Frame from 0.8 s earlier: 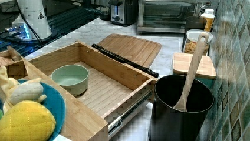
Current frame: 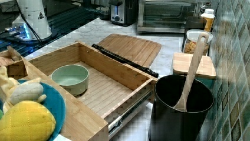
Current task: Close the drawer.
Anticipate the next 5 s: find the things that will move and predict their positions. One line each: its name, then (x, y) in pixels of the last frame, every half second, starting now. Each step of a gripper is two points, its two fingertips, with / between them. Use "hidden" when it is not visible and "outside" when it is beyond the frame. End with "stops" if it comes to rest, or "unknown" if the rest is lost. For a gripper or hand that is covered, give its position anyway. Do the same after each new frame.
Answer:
wooden drawer with black handle: (94, 81) (94, 81) (94, 81) (94, 81) (94, 81) (94, 81) (94, 81) (91, 82) (87, 85) (69, 96) (50, 107)
light green bowl: (70, 80) (70, 80) (70, 80) (70, 80) (70, 80) (70, 80) (70, 80) (67, 81) (63, 83) hidden hidden
black robot gripper: outside outside outside (130, 51)/(133, 52) (129, 54)/(132, 55) (129, 56)/(132, 57) (129, 58)/(132, 60) (125, 61)/(128, 62) (119, 63)/(122, 65) (104, 73)/(107, 75) (88, 82)/(92, 84)

